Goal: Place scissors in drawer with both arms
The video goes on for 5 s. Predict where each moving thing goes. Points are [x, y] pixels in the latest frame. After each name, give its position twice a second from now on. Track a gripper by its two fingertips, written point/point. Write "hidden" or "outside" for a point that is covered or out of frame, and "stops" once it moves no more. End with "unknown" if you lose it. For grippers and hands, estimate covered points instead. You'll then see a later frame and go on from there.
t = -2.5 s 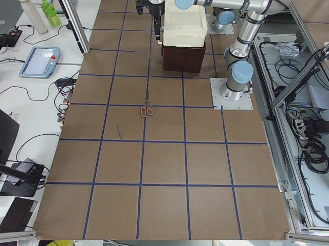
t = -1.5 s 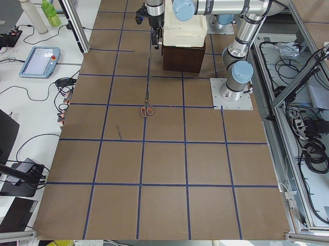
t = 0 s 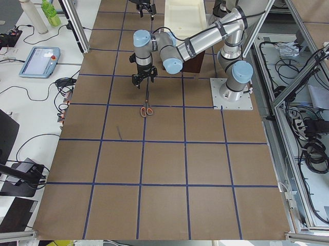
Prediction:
robot's left gripper: [140, 87]/[152, 82] [139, 96]/[152, 92] [141, 100]/[154, 99] [142, 103]/[155, 102] [141, 104]/[154, 103] [142, 104]/[153, 104] [142, 105]/[152, 104] [144, 105]/[150, 105] [142, 105]/[147, 105] [140, 103]/[145, 103] [139, 101]/[144, 101]
robot's right gripper: [152, 21]/[143, 18] [156, 26]/[146, 26] [159, 28]/[149, 29] [162, 28]/[153, 30] [163, 29]/[153, 31] [163, 30]/[154, 32] [164, 31]/[154, 33] [164, 31]/[154, 33] [163, 32]/[153, 34] [161, 33]/[151, 34] [158, 33]/[148, 34]

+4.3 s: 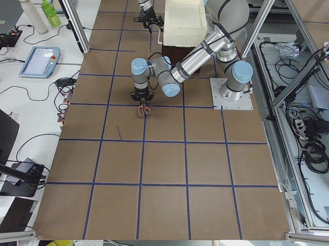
orange-handled scissors: [144, 106] [143, 104] [142, 101] [142, 98] [143, 96] [143, 93] [141, 87] [141, 83] [141, 78] [141, 75] [141, 71]
wooden drawer with white handle: [173, 39] [170, 38] [167, 38] [165, 38] [163, 38] [161, 38] [158, 38] [156, 39] [154, 39] stops
robot's left gripper: [141, 104]/[146, 104] [140, 103]/[145, 102] [139, 98]/[144, 98] [139, 95]/[144, 95] [139, 93]/[145, 93] [139, 92]/[145, 91] [138, 86]/[144, 86] [138, 81]/[144, 81] [138, 76]/[143, 76] [138, 73]/[143, 73] [138, 67]/[144, 68]
robot's right gripper: [162, 32]/[152, 34] [160, 33]/[149, 35] [155, 33]/[145, 34] [152, 34]/[141, 35] [151, 34]/[140, 35] [148, 35]/[138, 35] [145, 36]/[135, 36] [143, 37]/[133, 37] [141, 37]/[131, 37] [140, 37]/[130, 37] [138, 37]/[127, 37]

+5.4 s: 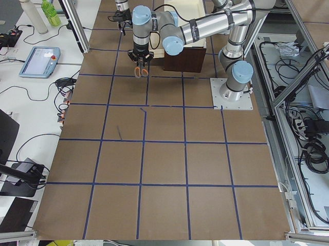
orange-handled scissors: [141, 68] [141, 66] [142, 59] [143, 51] [144, 44] [146, 39] [148, 37] [150, 38] [151, 40] [152, 42] [153, 43]
robot's left gripper: [138, 66]/[144, 66] [138, 64]/[143, 64] [140, 55]/[145, 55] [141, 48]/[146, 48] [141, 42]/[146, 42] [142, 35]/[147, 35] [146, 35]/[151, 35] [148, 37]/[152, 36] [148, 38]/[153, 38] [144, 33]/[157, 32] [143, 35]/[156, 31]
robot's right gripper: [137, 37]/[126, 37] [136, 36]/[125, 36] [134, 30]/[123, 29] [137, 9]/[126, 7] outside outside outside outside stops

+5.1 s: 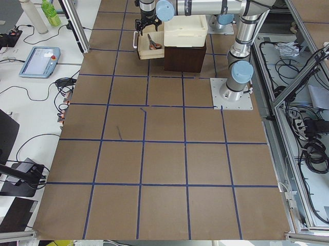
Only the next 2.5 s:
robot's left gripper: [143, 35]/[156, 31] [146, 38]/[158, 31] [151, 36]/[158, 27] [155, 40]/[156, 30] stops

